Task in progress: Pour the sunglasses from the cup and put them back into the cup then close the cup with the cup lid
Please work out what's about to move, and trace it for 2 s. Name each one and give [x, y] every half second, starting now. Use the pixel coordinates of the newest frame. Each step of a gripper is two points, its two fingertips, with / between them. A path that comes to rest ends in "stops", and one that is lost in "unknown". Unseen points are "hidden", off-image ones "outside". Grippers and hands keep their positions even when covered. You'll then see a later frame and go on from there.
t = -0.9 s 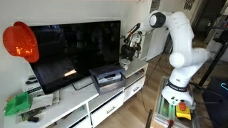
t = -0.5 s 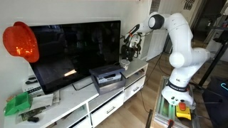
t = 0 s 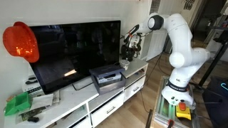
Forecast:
gripper: [127, 61]/[127, 61] [127, 61]/[127, 61] [128, 59]/[127, 59] [130, 51]/[128, 50] [133, 45]/[131, 44]

